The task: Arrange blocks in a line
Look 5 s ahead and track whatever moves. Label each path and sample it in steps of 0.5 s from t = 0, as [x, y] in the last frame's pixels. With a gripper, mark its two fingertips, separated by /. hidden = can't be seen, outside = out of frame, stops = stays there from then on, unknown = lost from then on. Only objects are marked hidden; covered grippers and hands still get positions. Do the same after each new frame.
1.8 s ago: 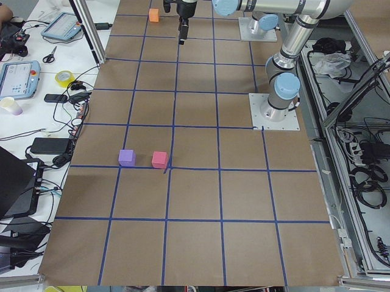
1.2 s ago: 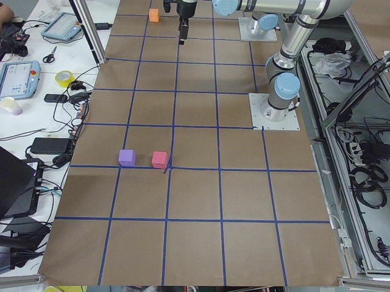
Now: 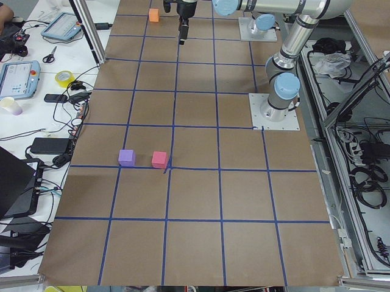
orange block: [154, 15] [154, 15] [154, 15] [154, 15] [154, 15] [154, 15] [153, 14] [152, 18] [151, 31] [154, 47] [158, 59]
robot's right gripper: outside outside [157, 5]/outside [156, 15]/[157, 7] [155, 18]/[157, 10] [156, 20]/[157, 13] [157, 19]/[157, 14] [153, 17]/[154, 12] [153, 33]/[154, 28] [158, 53]/[160, 47] [161, 65]/[162, 60]

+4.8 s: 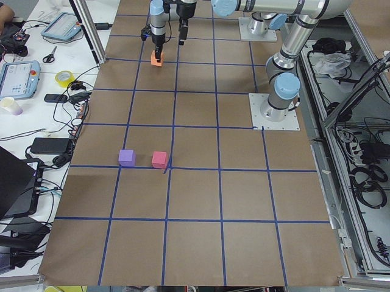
robot's left gripper: [181, 45]/[180, 33] [183, 45]/[183, 32] [184, 45]/[184, 33] [184, 46]/[184, 33] [184, 46]/[184, 33] [184, 46]/[184, 33] [182, 50]/[181, 38] [168, 61]/[167, 49] [159, 61]/[159, 50] [159, 61]/[160, 51] [161, 67]/[162, 57]
robot's right gripper: [160, 63]/[161, 58] [162, 67]/[163, 61] [163, 67]/[163, 61] [164, 67]/[164, 61] [164, 67]/[164, 61] [160, 61]/[161, 52] [159, 41]/[161, 33] [159, 32]/[161, 23] [159, 25]/[161, 16] [159, 20]/[161, 11] [160, 12]/[162, 3]

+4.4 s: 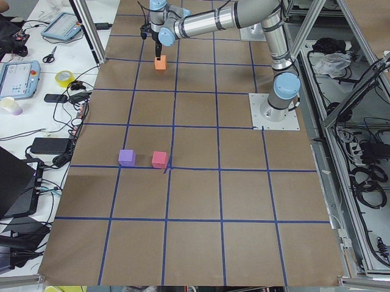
orange block: [160, 63] [160, 63] [160, 63] [161, 62] [160, 63] [154, 77] [148, 90] [147, 114] [147, 134] [145, 144] [144, 152]
robot's left gripper: [159, 60]/[160, 50] [161, 66]/[162, 57] [160, 70]/[161, 61] [161, 69]/[161, 61] [161, 68]/[161, 62] [153, 77]/[152, 71] [147, 95]/[147, 88] [147, 122]/[148, 114] [146, 147]/[148, 138] [143, 157]/[145, 148] [144, 159]/[146, 150]
robot's right gripper: [159, 20]/[161, 12] [160, 14]/[162, 6] outside outside outside outside stops

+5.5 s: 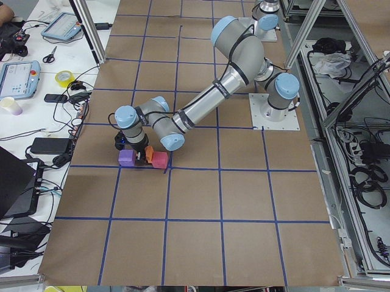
robot's left gripper: [146, 161]/[147, 152] [147, 163]/[148, 154] [146, 164]/[148, 155] [148, 168]/[149, 158] [147, 166]/[148, 157] [145, 167]/[147, 158] [146, 167]/[148, 157] [145, 165]/[147, 156] [145, 166]/[147, 157] [145, 167]/[148, 152] [146, 152]/[149, 136]

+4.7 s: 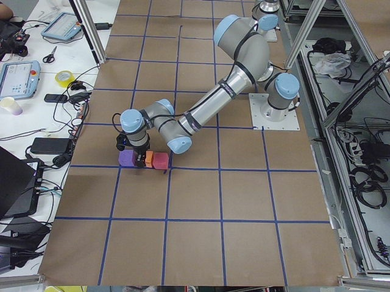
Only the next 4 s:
robot's left gripper: [144, 165]/[148, 149] [151, 138]/[155, 121] [171, 88]/[171, 72] [174, 47]/[173, 34] [178, 45]/[179, 34] stops

